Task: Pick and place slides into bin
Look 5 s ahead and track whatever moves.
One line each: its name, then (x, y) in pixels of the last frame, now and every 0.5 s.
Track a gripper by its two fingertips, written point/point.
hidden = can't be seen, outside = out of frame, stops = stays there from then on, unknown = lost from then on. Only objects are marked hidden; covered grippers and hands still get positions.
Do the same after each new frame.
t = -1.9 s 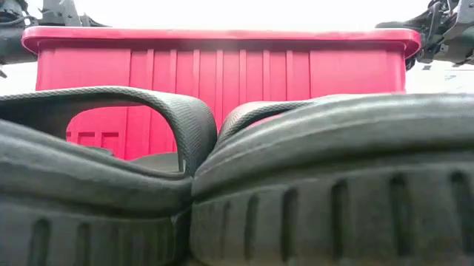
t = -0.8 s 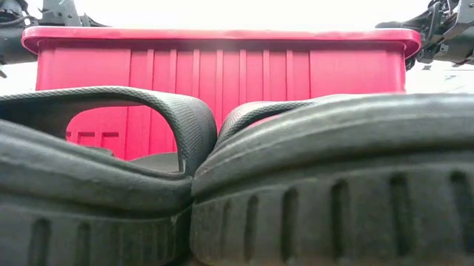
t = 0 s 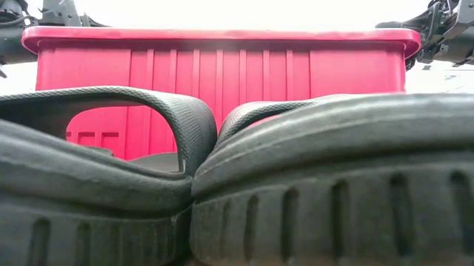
left gripper: (111, 27)/(100, 46) (111, 27)/(100, 46) (111, 27)/(100, 46) (111, 27)/(100, 46) (111, 27)/(100, 46) (111, 27)/(100, 46) (111, 27)/(100, 46) (111, 27)/(100, 46) (113, 25)/(101, 44) (121, 15)/(107, 35) outside
right gripper: (376, 26)/(385, 44) (376, 26)/(385, 44) (376, 26)/(385, 44) (376, 26)/(385, 44) (376, 26)/(385, 44) (376, 26)/(385, 44) (376, 26)/(385, 44) (376, 26)/(385, 44) (376, 26)/(385, 44) (378, 21)/(387, 37) (387, 0)/(394, 6)

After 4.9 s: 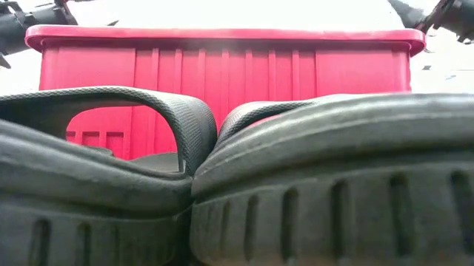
right gripper: (387, 0)/(394, 6) outside outside outside outside outside outside outside outside outside (462, 87)/(473, 90)

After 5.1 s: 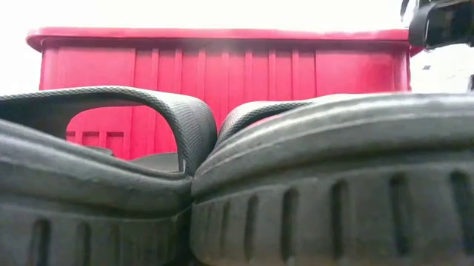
black slide sandal: hidden hidden hidden hidden hidden hidden hidden hidden (450, 38) (451, 16) (421, 3)

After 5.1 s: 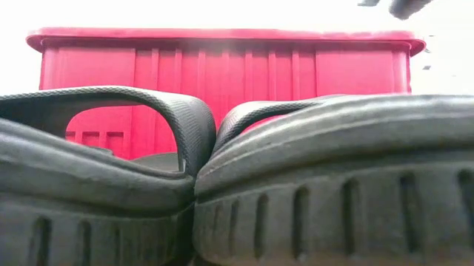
black slide sandal: (407, 3) (389, 0) hidden hidden (287, 6) (308, 20) (311, 26) hidden hidden hidden hidden
right gripper: outside outside outside outside (290, 7)/(302, 10) (307, 18)/(319, 19) (306, 22)/(321, 23) (314, 48)/(328, 48) (322, 73)/(336, 73) (327, 92)/(343, 92) (332, 103)/(348, 103)

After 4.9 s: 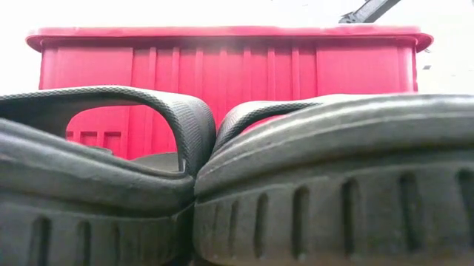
right gripper: (332, 103)/(348, 103) (332, 103)/(349, 103) (332, 103)/(351, 103) (322, 102)/(357, 102) (319, 102)/(360, 102) (300, 88)/(339, 90) (276, 70)/(313, 74) (253, 52)/(287, 59) outside outside outside

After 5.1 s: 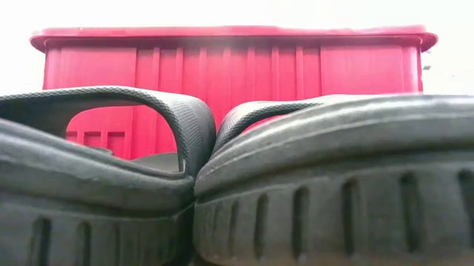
right gripper: outside outside outside outside outside outside (395, 63)/(407, 58) (410, 83)/(419, 79) (425, 107)/(440, 103) (441, 121)/(456, 117) (453, 133)/(467, 129)

